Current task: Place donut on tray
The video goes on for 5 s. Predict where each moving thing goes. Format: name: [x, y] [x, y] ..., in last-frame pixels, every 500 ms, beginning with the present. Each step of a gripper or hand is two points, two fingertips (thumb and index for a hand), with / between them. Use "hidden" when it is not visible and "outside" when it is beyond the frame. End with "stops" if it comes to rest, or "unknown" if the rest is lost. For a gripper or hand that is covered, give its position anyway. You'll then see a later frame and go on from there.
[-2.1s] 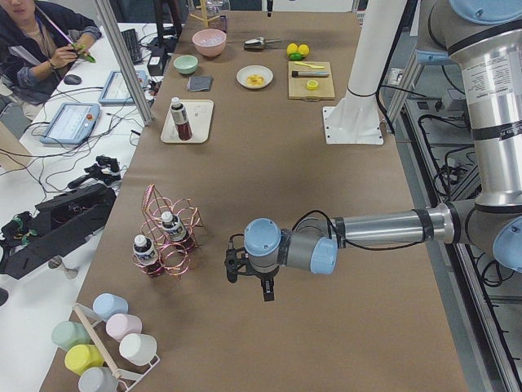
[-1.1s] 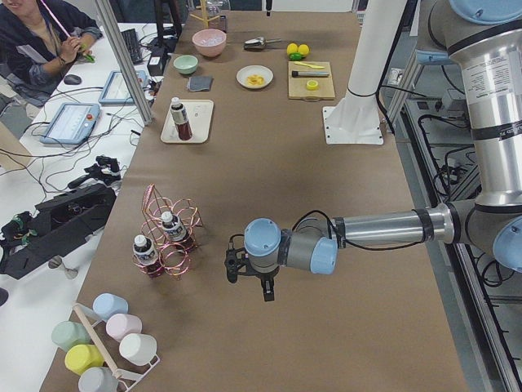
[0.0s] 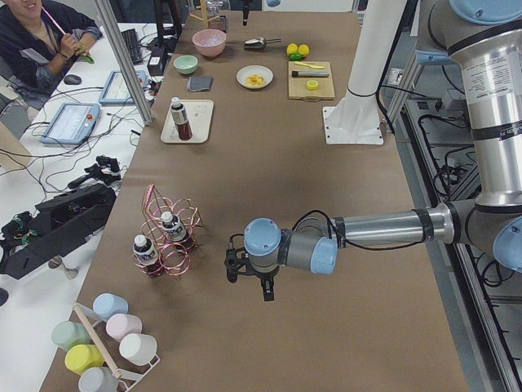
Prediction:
white plate: [254, 77] [254, 77] [254, 77] [254, 77] [254, 77] [254, 77] [254, 77] [254, 76] [253, 75] [245, 77] [230, 80]
yellow twisted donut: [255, 80] [255, 80] [255, 80] [255, 80] [255, 80] [255, 80] [255, 80] [254, 79] [253, 79] [245, 80] [230, 84]
left gripper: [245, 26]/[245, 24] [242, 48]/[242, 46] [244, 60]/[245, 57] [248, 62]/[249, 60] [251, 65]/[252, 63] [254, 68]/[255, 65] [255, 68]/[256, 66] [256, 67]/[256, 65] [256, 66]/[256, 65] [249, 67]/[249, 66] [236, 69]/[236, 68]

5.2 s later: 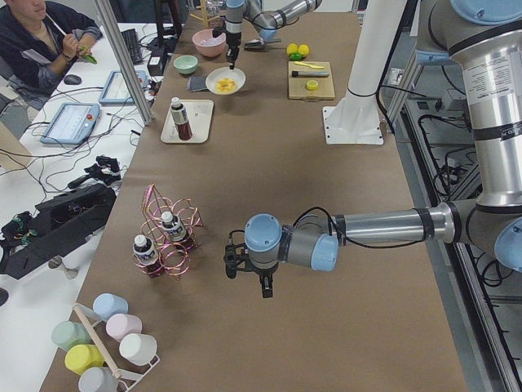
white plate: [225, 81] [211, 92] [198, 102] [197, 106] [195, 109] stops
yellow twisted donut: [225, 85] [210, 96] [197, 107] [195, 111] [194, 114] stops
metal rod with green handle: [68, 36] [68, 36] [68, 36] [68, 36] [68, 36] [66, 33] [63, 29] [60, 26] [55, 25] [50, 25] [46, 25]
left gripper: [232, 69]/[232, 69] [219, 80]/[220, 79] [208, 89]/[209, 89] [205, 92]/[206, 91] [202, 95]/[204, 93] [216, 79]/[217, 76] [234, 57]/[235, 54] [252, 36]/[252, 33] [262, 23]/[262, 21] [272, 11]/[272, 9] [274, 10]/[274, 8]
hand on the left: [72, 34]/[78, 42] [72, 35]/[79, 43] [72, 36]/[79, 43] [72, 36]/[79, 43] [72, 36]/[79, 43] [69, 33]/[76, 40] [66, 30]/[71, 37] [63, 28]/[67, 34] [59, 36]/[64, 41] [55, 44]/[60, 48] [51, 49]/[57, 53]
hand on the right: [80, 45]/[81, 52] [80, 45]/[81, 53] [80, 45]/[82, 53] [80, 45]/[82, 53] [80, 45]/[82, 53] [77, 43]/[78, 51] [73, 41]/[74, 49] [68, 39]/[69, 46] [58, 34]/[58, 39] [49, 29]/[47, 32] [49, 23]/[47, 18]

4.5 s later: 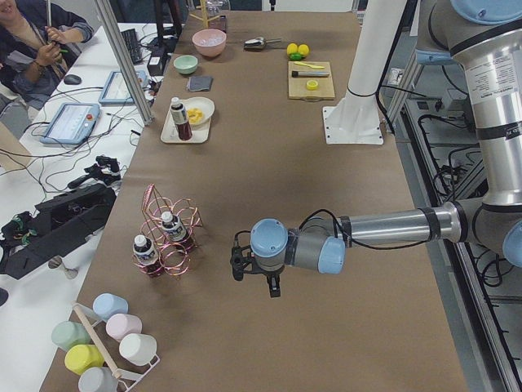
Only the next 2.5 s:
metal rod with green handle: [50, 24] [46, 25] [42, 26] [49, 29] [58, 32] [64, 40]
hand on the left: [55, 44]/[60, 48] [51, 49]/[57, 53] [47, 54]/[53, 57] [47, 56]/[53, 59] [48, 58]/[54, 60] [47, 74]/[53, 77]
hand on the right: [49, 29]/[47, 33] [49, 23]/[47, 19] [48, 16]/[48, 5] [52, 32]/[52, 29] [56, 51]/[56, 59] [54, 54]/[55, 65]

